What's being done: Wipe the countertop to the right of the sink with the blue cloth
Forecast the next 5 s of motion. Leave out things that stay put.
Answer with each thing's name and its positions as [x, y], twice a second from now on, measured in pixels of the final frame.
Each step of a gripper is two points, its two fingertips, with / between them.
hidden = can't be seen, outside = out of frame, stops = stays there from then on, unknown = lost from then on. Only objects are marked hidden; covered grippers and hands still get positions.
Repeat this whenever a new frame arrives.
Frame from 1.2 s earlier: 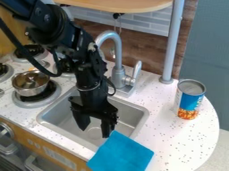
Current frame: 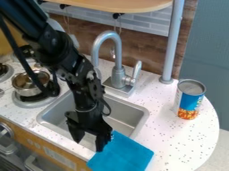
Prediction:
blue cloth: [121, 159] [121, 159] [126, 157] [138, 152] [149, 148] [158, 146] [167, 143] [162, 158] [161, 166] [171, 156] [179, 146]
black robot gripper: [78, 142]/[99, 151] [95, 147]/[117, 158] [112, 148]/[133, 160] [128, 145]/[149, 157] [141, 143]/[162, 154] [150, 140]/[170, 151] [158, 138]/[179, 148] [154, 152]/[175, 162] [152, 160]/[175, 170] [162, 150]/[184, 161] [170, 140]/[192, 151]

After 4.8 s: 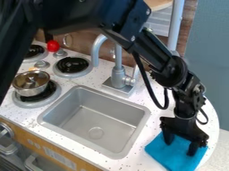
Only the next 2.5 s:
blue cloth: [177, 150] [182, 140] [183, 137] [173, 145] [163, 153] [155, 159]
black robot gripper: [169, 144]/[190, 155] [173, 134]/[195, 143] [174, 132]/[196, 142] [165, 139]/[186, 149] [155, 145]/[177, 157] [147, 151]/[170, 163]

